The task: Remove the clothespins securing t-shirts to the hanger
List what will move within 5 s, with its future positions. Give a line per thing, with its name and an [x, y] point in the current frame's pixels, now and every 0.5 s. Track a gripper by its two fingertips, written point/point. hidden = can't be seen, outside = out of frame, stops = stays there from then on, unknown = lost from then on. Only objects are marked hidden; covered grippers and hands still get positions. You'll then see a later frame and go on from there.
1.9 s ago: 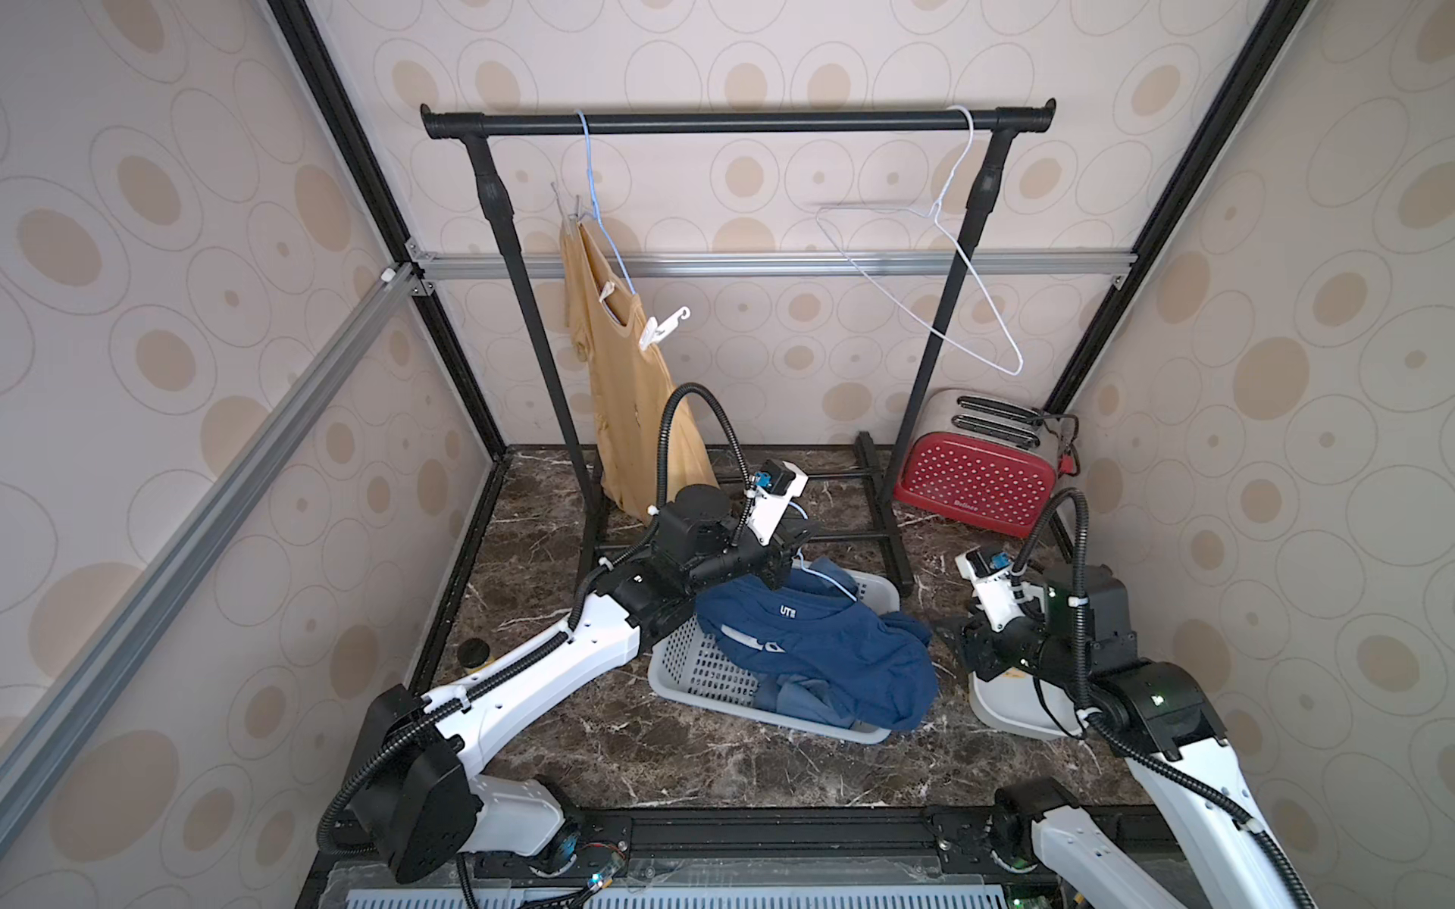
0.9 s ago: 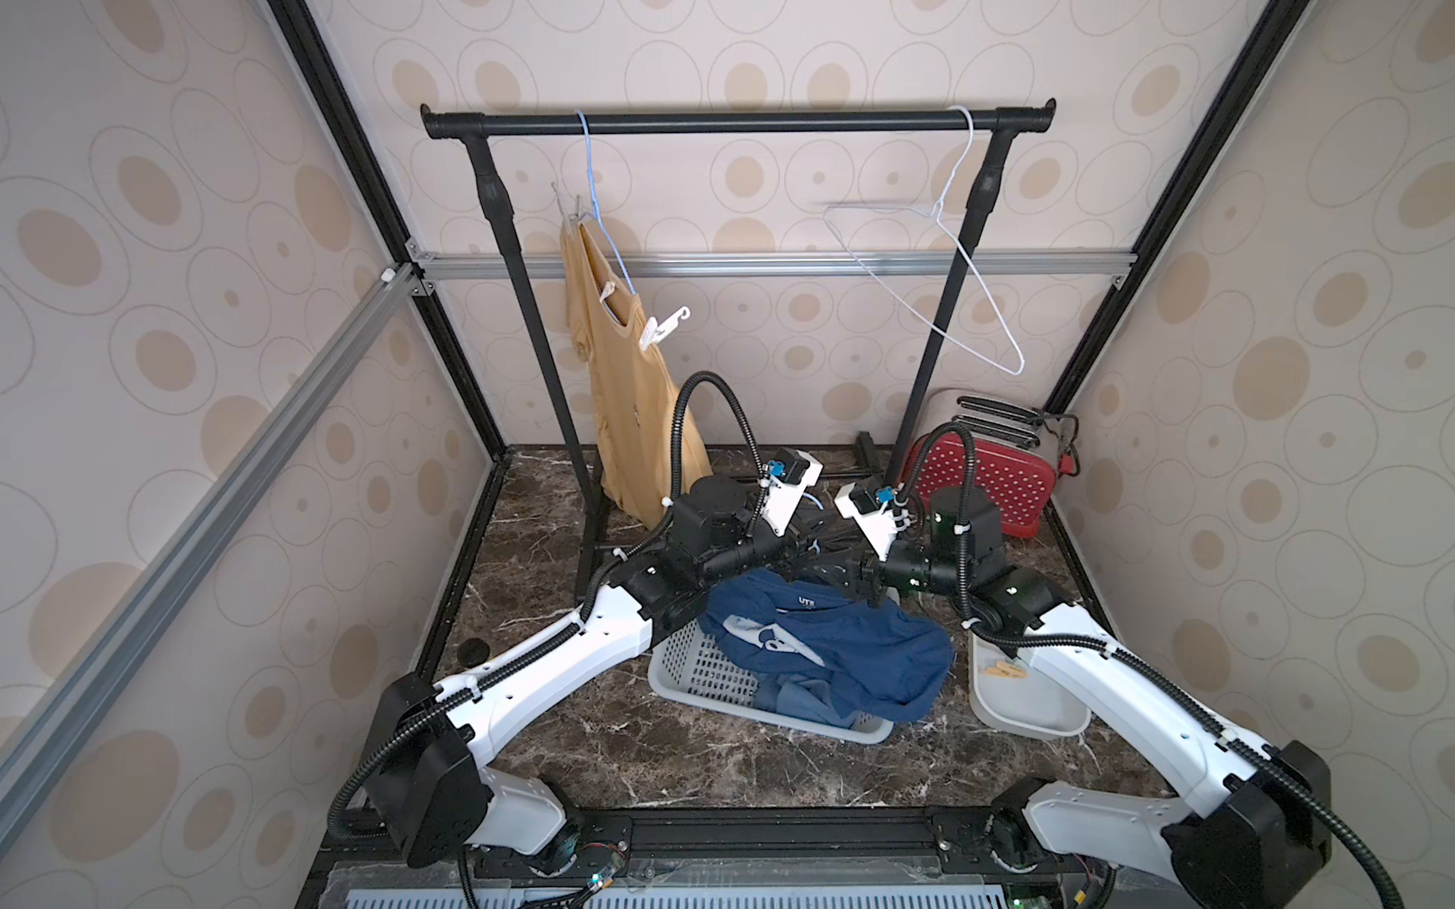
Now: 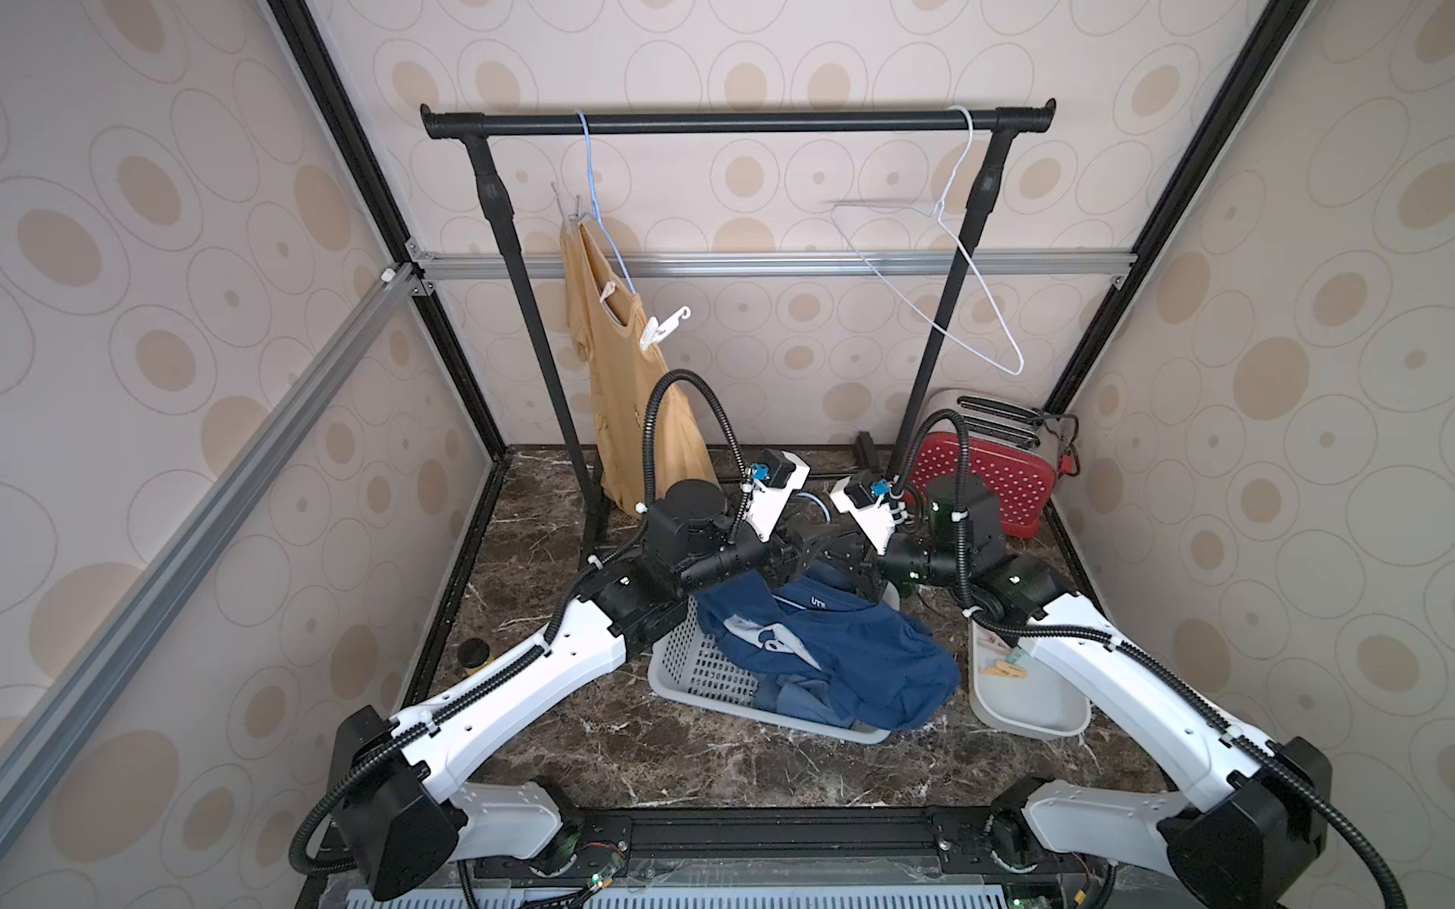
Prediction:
navy blue t-shirt: [834, 643] [857, 620] [864, 611] [867, 608] [868, 607] [868, 607] [867, 607] [865, 606] [858, 604] [826, 594] [800, 592]
light blue wire hanger: [821, 579] [852, 573] [868, 584] [868, 593] [868, 601] [868, 604] [868, 604] [867, 602] [859, 588] [820, 547] [785, 530]
pink clothespin: hidden [764, 523] [773, 564] [771, 571] [770, 579] [768, 584] [768, 584] [763, 579] [751, 568] [718, 530] [694, 503]
left gripper: [807, 548]/[796, 573] [759, 548]/[739, 577] [753, 614]/[746, 641] [761, 620]/[755, 645] [773, 615]/[765, 640] [780, 601]/[771, 626] [783, 594]/[774, 619] [774, 583]/[765, 608] [754, 575]/[747, 600] [734, 576]/[731, 601] [717, 578]/[715, 603]
right gripper: [814, 545]/[816, 554] [841, 534]/[843, 543] [832, 577]/[837, 586] [840, 608]/[844, 617] [845, 631]/[849, 640] [846, 639]/[850, 648] [846, 640]/[850, 649] [844, 638]/[848, 647] [832, 616]/[836, 625] [777, 555]/[781, 564] [732, 523]/[734, 532]

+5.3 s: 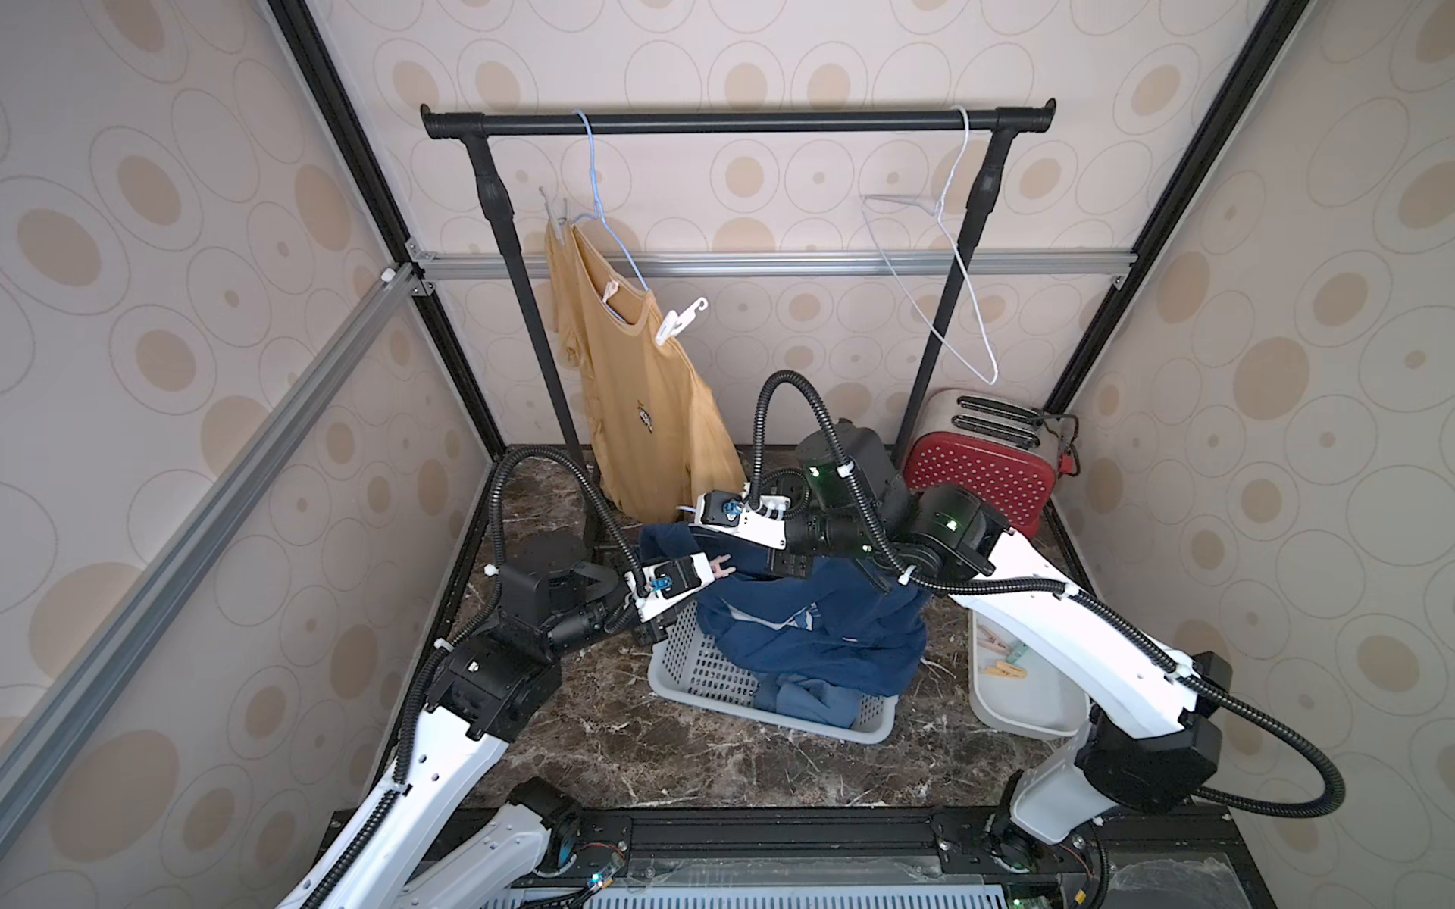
navy blue t-shirt: [803, 604] [812, 625] [814, 634] [811, 634] [808, 631] stops
light blue wire hanger: [787, 545] [796, 577] [801, 590] stops
pink clothespin: [700, 516] [725, 568] [735, 566] [745, 561] [756, 554] [757, 553] [754, 556] [753, 558] [754, 560] [818, 568] [914, 573]
left gripper: [714, 579]/[712, 604] [716, 579]/[712, 604] [729, 574]/[719, 601] [737, 569]/[727, 591] [744, 565]/[736, 581] [744, 565]/[738, 577] [742, 567]/[737, 577] [741, 568]/[737, 577] [741, 568]/[737, 577] [758, 577]/[750, 592] [804, 600]/[789, 623]
right gripper: [737, 539]/[739, 548] [762, 570]/[766, 579] [792, 576]/[797, 589] [811, 589]/[816, 605] [827, 604]/[833, 623] [809, 595]/[814, 616] [775, 569]/[777, 591] [755, 555]/[755, 574] [752, 557]/[752, 569] [816, 564]/[818, 574] [909, 571]/[915, 579]

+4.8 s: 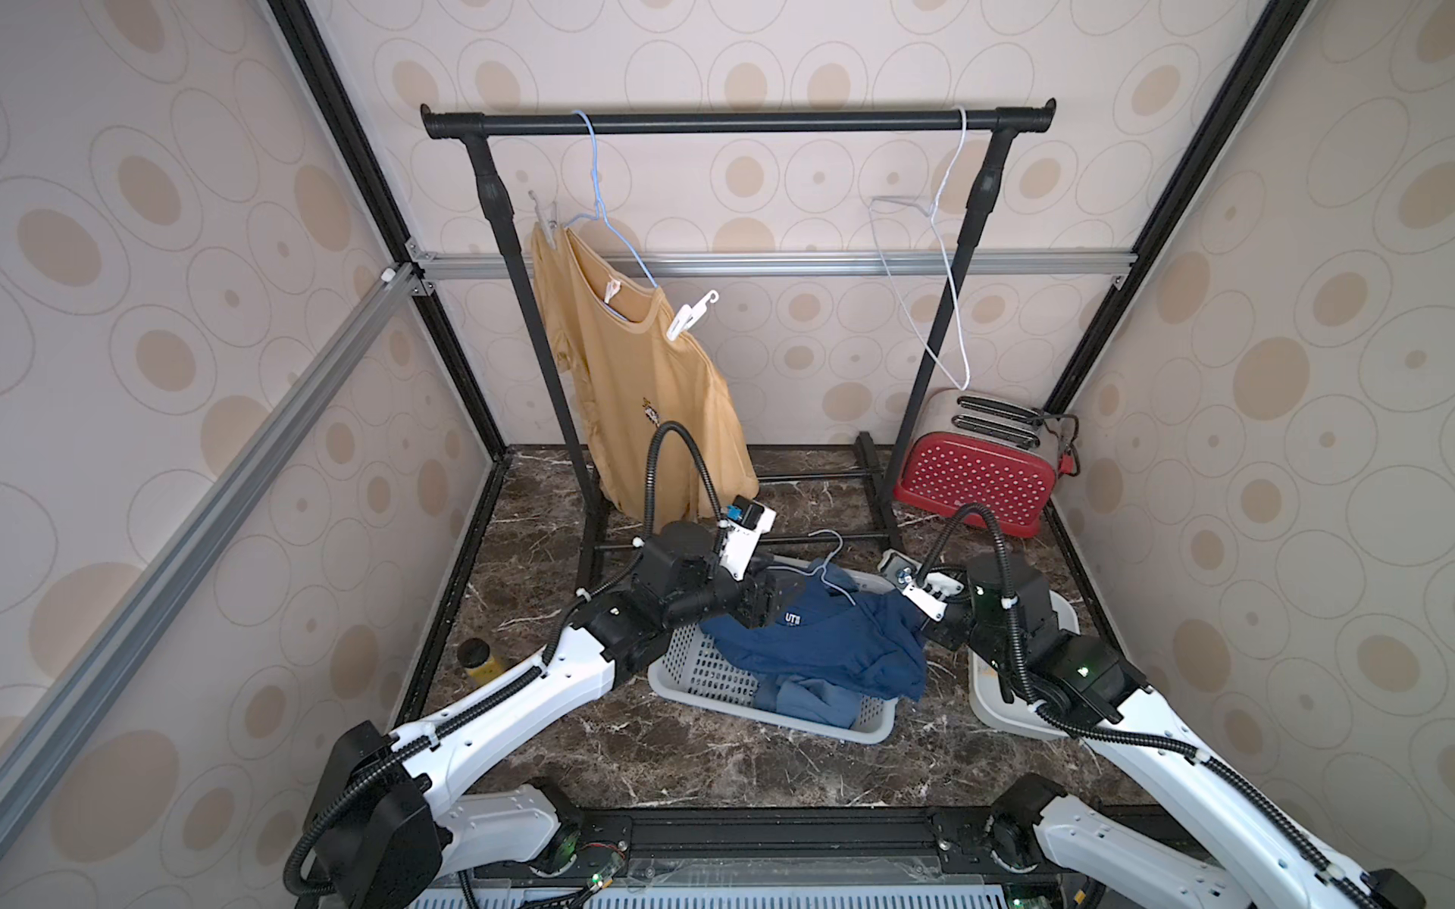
pink clothespin: [891, 570] [948, 577] [984, 621] [995, 640] stops
left gripper: [784, 591]/[771, 614] [834, 614]/[816, 636] [868, 614]/[852, 636] [879, 614]/[863, 636] [878, 614]/[862, 636] [856, 603]/[836, 625] [808, 608]/[787, 632] [769, 614]/[748, 639] [742, 614]/[723, 638] [727, 614]/[714, 629] [713, 607]/[704, 618]
right gripper: [887, 568]/[891, 577] [943, 575]/[950, 582] [979, 619]/[988, 622] [987, 636]/[996, 639] [983, 642]/[1001, 639] [1006, 599]/[1015, 620] [940, 578]/[946, 604] [883, 559]/[889, 583] [849, 539]/[856, 562] [821, 529]/[827, 550] [811, 531]/[816, 548]

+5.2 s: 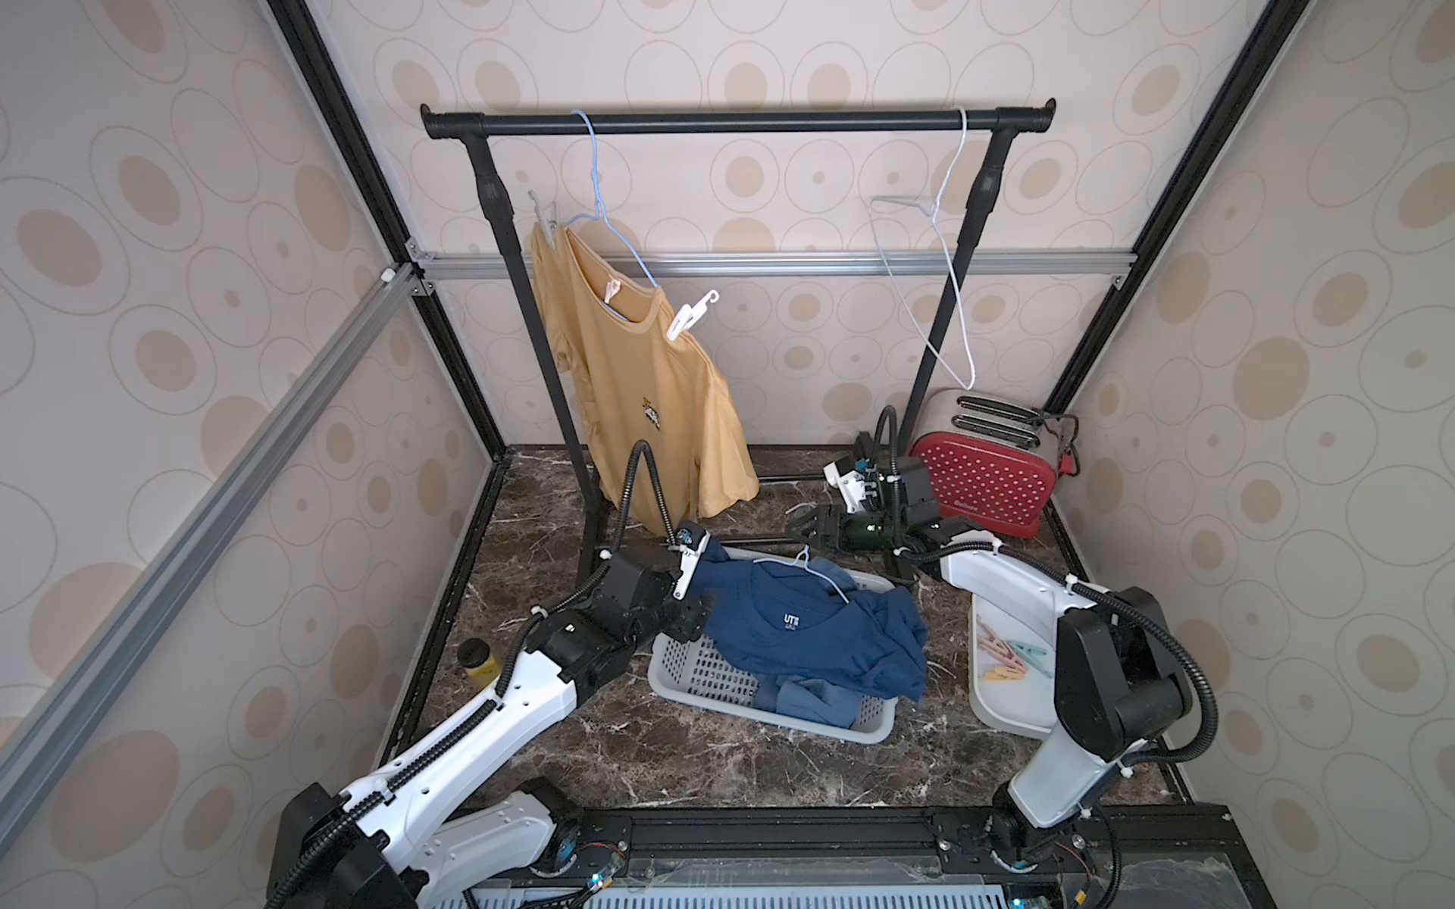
navy blue t-shirt: [805, 623] [805, 623] [805, 623] [807, 625] [814, 629] [821, 634] [824, 633] [825, 630] [814, 619] [806, 603] [801, 589]
light blue wire hanger: [798, 582] [795, 580] [793, 583] [800, 586] [816, 592] [832, 598] [840, 598] [847, 596] [853, 585] [854, 565] [849, 539]
left gripper: [707, 604]/[700, 614] [697, 602]/[690, 611] [695, 602]/[688, 611] [693, 603]/[687, 612] [693, 605]/[687, 614] [693, 607]/[687, 616] [688, 599]/[682, 608] [679, 589]/[672, 598] [657, 568]/[650, 577] [645, 547]/[641, 556] [643, 543]/[639, 552]
right gripper: [807, 532]/[812, 548] [801, 545]/[803, 554] [797, 549]/[799, 559] [804, 555]/[806, 564] [825, 561]/[826, 571] [846, 568]/[846, 577] [853, 567]/[853, 576] [863, 565]/[863, 574] [880, 558]/[878, 567] [891, 540]/[888, 549] [893, 515]/[891, 524]

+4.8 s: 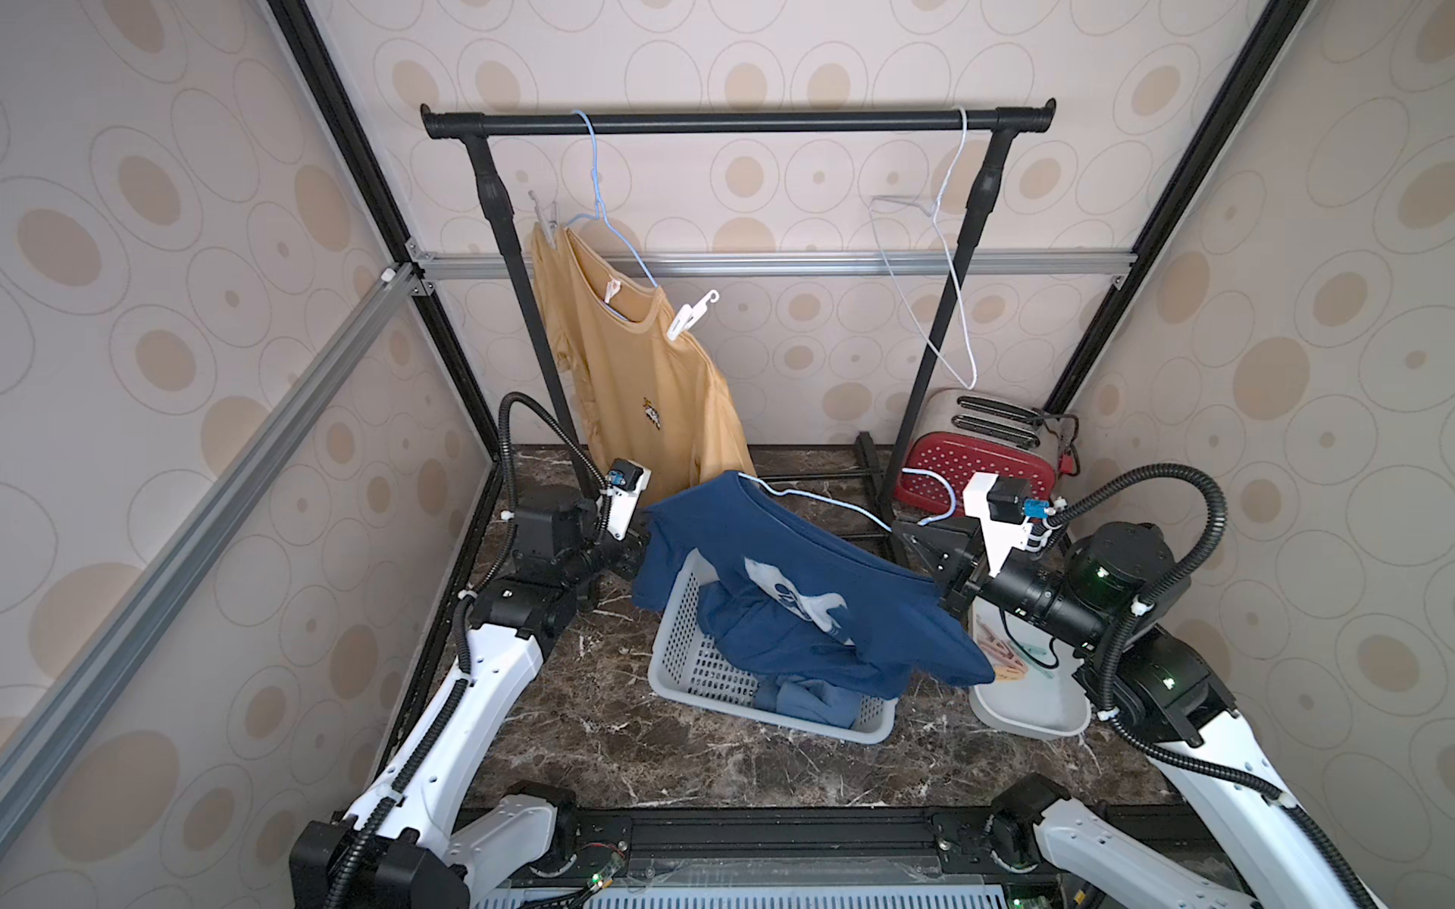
navy blue t-shirt: [803, 593] [798, 584] [798, 579] [800, 595] [787, 593] [781, 604] [749, 591] [785, 622] [804, 639] stops
light blue wire hanger: [852, 548] [843, 527] [823, 500] [827, 452] [743, 402] [760, 372] [858, 395] [898, 415] [932, 427] [930, 461] [924, 525]
left gripper: [643, 543]/[639, 552] [643, 543]/[639, 552] [639, 552]/[634, 561] [639, 545]/[634, 554] [618, 520]/[614, 529] [626, 507]/[621, 516] [620, 487]/[615, 496] [753, 540]/[746, 549] [810, 605]/[801, 615] [768, 629]/[746, 648] [758, 616]/[737, 637]
right gripper: [896, 525]/[894, 534] [889, 500]/[887, 509] [866, 466]/[864, 475] [875, 443]/[873, 452] [778, 370]/[773, 380] [812, 336]/[807, 345] [908, 365]/[903, 375] [936, 385]/[931, 394] [967, 400]/[962, 409] [957, 420]/[953, 430] [937, 473]/[933, 482]

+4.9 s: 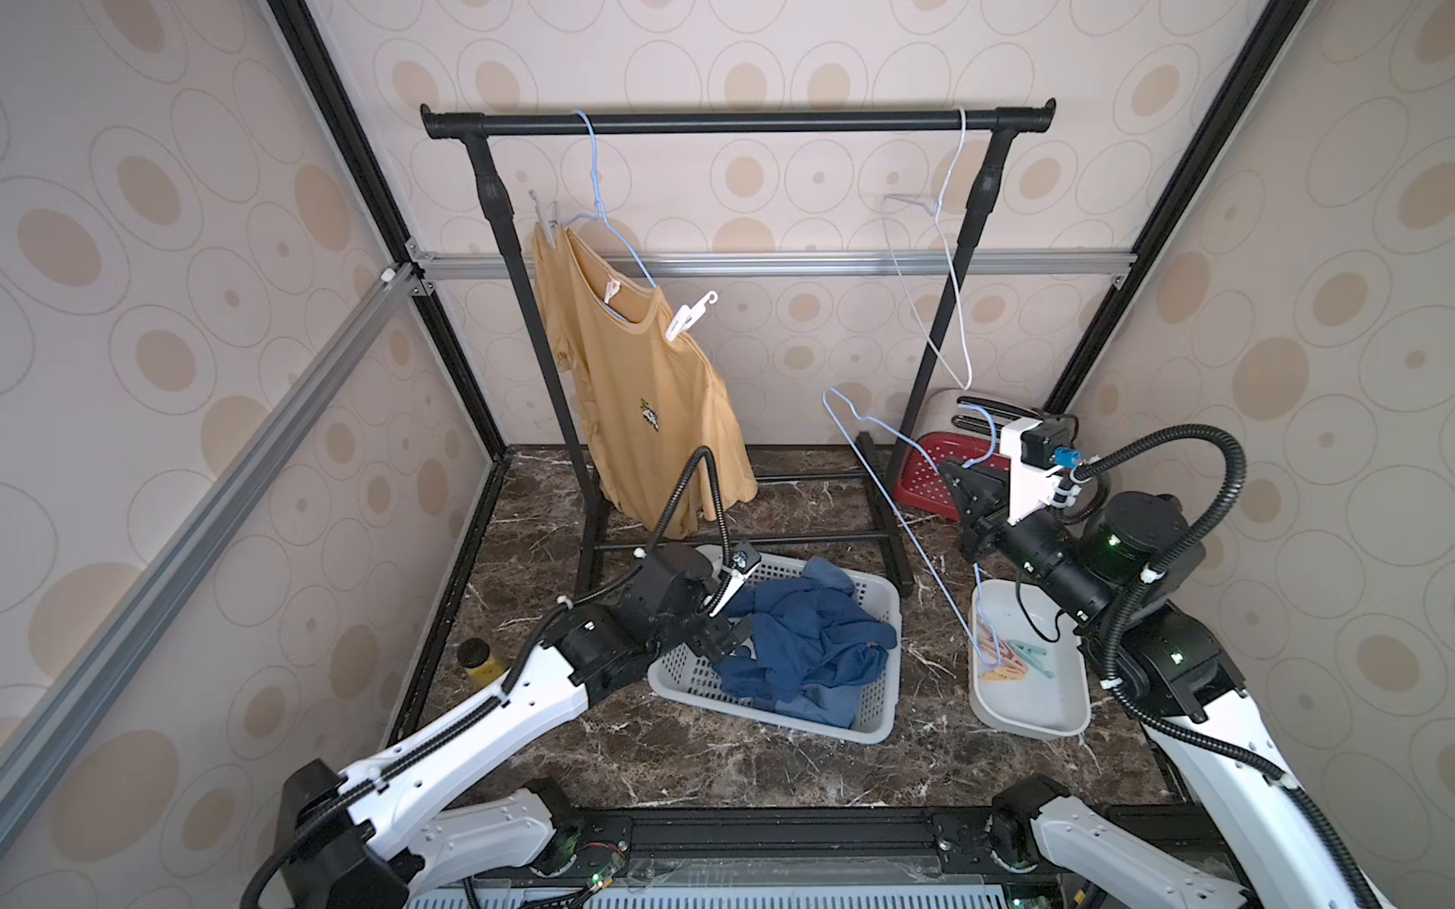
light blue wire hanger: [925, 514] [921, 569] [910, 595] [902, 598] [897, 589] [882, 568] [882, 568] [882, 562] [882, 550] [873, 488] [855, 348]
left gripper: [748, 632]/[725, 652] [797, 554]/[784, 576] [862, 543]/[853, 566] [889, 545]/[884, 563] [888, 543]/[886, 552] [875, 523]/[873, 532] [875, 520]/[873, 529] [873, 515]/[871, 524] [875, 501]/[873, 524] [844, 496]/[840, 527] [809, 529]/[798, 559]
right gripper: [941, 464]/[937, 473] [922, 511]/[920, 520] [905, 542]/[904, 551] [894, 553]/[896, 568] [890, 556]/[895, 579] [948, 620]/[962, 648] [959, 636]/[973, 659] [961, 629]/[969, 644] [963, 625]/[968, 635] [949, 569]/[952, 578] [912, 459]/[914, 468]

